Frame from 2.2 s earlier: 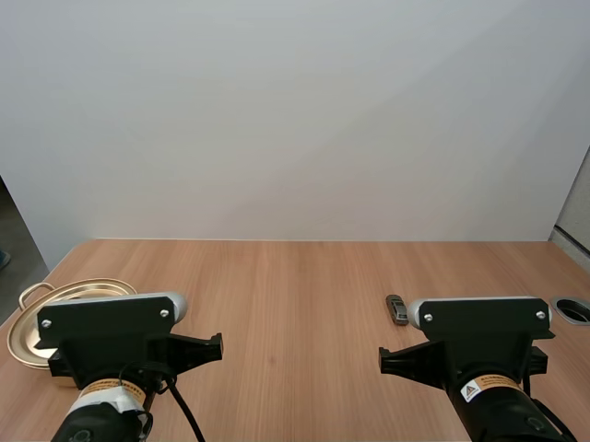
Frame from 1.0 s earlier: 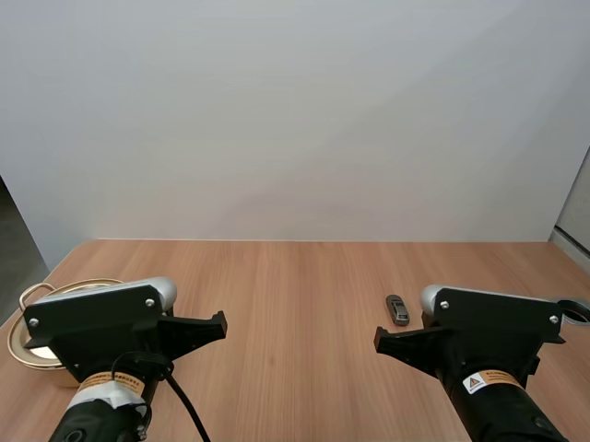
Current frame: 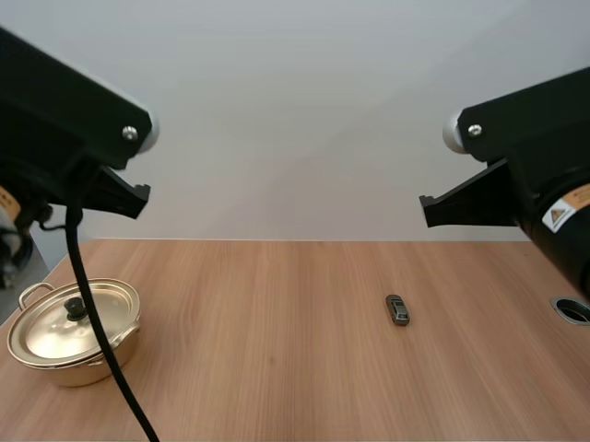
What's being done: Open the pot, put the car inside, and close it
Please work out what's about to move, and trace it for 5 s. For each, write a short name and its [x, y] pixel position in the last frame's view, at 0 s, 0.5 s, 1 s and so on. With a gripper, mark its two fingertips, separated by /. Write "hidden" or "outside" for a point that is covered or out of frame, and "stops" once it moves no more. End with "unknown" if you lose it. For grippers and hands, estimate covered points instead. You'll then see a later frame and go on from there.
gold pot lid with black knob: [74, 321] [74, 321] [74, 321] [75, 311] [80, 260] [85, 209] [85, 119] [79, 44] [78, 0] [82, 0] [87, 0]
gold pot with two handles: [76, 333] [76, 333] [76, 333] [77, 332] [84, 326] [91, 320] stops
small dark toy car: [397, 309] [397, 309] [397, 309] [397, 309] [397, 309] [397, 309] [397, 309] [397, 309] [397, 309] [374, 283] [293, 240]
robot's left gripper: [54, 101]/[54, 101] outside [22, 229]/[70, 245] [63, 306]/[100, 312] [76, 315]/[96, 318] [78, 210]/[97, 214] [81, 68]/[104, 76] [67, 14]/[93, 25] outside outside outside
robot's right gripper: [496, 150]/[496, 150] [446, 219]/[446, 219] [424, 223]/[424, 223] [424, 227]/[424, 227] [424, 225]/[424, 225] [418, 232]/[418, 232] [396, 272]/[413, 266] [386, 283]/[419, 277] [385, 302]/[416, 296] [387, 308]/[403, 302] [274, 217]/[290, 209]

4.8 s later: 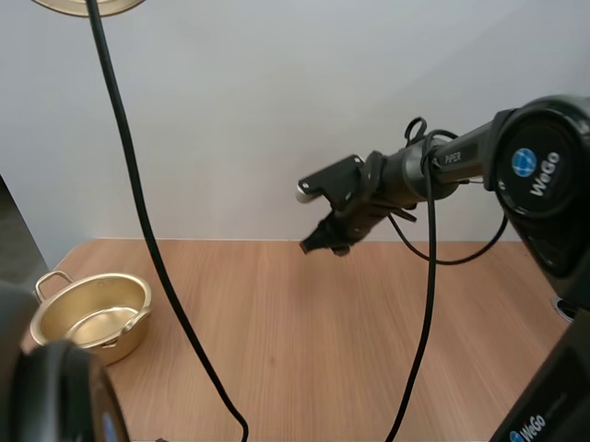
gold pot lid with black knob: [87, 0] hidden hidden hidden hidden [58, 182] [93, 289] [93, 313] [106, 296] stops
gold pot with two handles: [91, 320] [92, 327] [95, 337] [96, 334] [93, 325] [91, 321] [92, 322] [95, 324] [100, 323] stops
small dark toy car: [340, 244] [222, 233] hidden hidden [118, 330] [114, 329] [114, 329] hidden hidden hidden hidden
robot's left gripper: outside outside outside outside outside [40, 163]/[66, 167] [78, 290]/[99, 290] [86, 296]/[105, 296] [94, 268]/[116, 269] [84, 273]/[109, 275] [71, 273]/[96, 277]
robot's right gripper: [323, 242]/[338, 235] [196, 225]/[212, 213] [80, 286]/[95, 267] [88, 306]/[105, 282] [152, 231]/[152, 231] [283, 138]/[283, 138] [384, 92]/[384, 92] [387, 97]/[387, 97] [385, 124]/[385, 124] stops

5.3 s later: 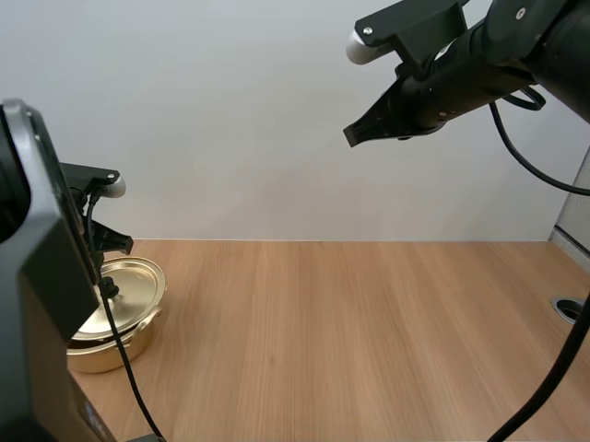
gold pot lid with black knob: [109, 298] [109, 302] [97, 310] [89, 315] hidden hidden [89, 315] [89, 315] hidden [89, 315] [89, 315]
gold pot with two handles: [100, 323] [100, 323] [90, 332] [85, 337] hidden hidden [85, 337] stops
robot's left gripper: [77, 260]/[102, 264] [109, 276]/[121, 276] [102, 294]/[102, 294] [101, 278]/[101, 278] [140, 269]/[140, 269] [198, 200]/[198, 200] [317, 132]/[317, 132] [281, 156]/[282, 156] [189, 220]/[190, 220] [188, 321]/[188, 321] [161, 318]/[161, 318]
robot's right gripper: [384, 124]/[384, 124] [384, 124]/[384, 124] [384, 124]/[384, 124] [386, 132]/[386, 132] [398, 123]/[398, 123] [412, 130]/[412, 130] [411, 164]/[411, 164] [431, 159]/[431, 159] [403, 243]/[403, 243] [412, 320]/[412, 320] [422, 297]/[422, 297]

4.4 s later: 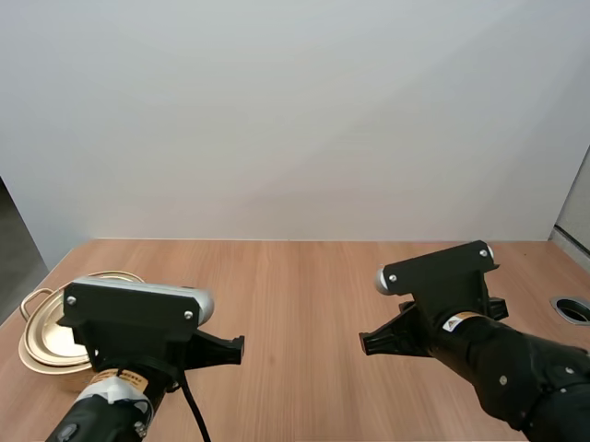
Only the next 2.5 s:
robot's left gripper: [189, 296]/[189, 296] [166, 319]/[166, 319] [159, 318]/[160, 318] stops
robot's right gripper: [409, 313]/[409, 313] [422, 297]/[422, 297] [425, 289]/[425, 289] [427, 281]/[427, 281] [416, 329]/[416, 329] [420, 328]/[420, 328]

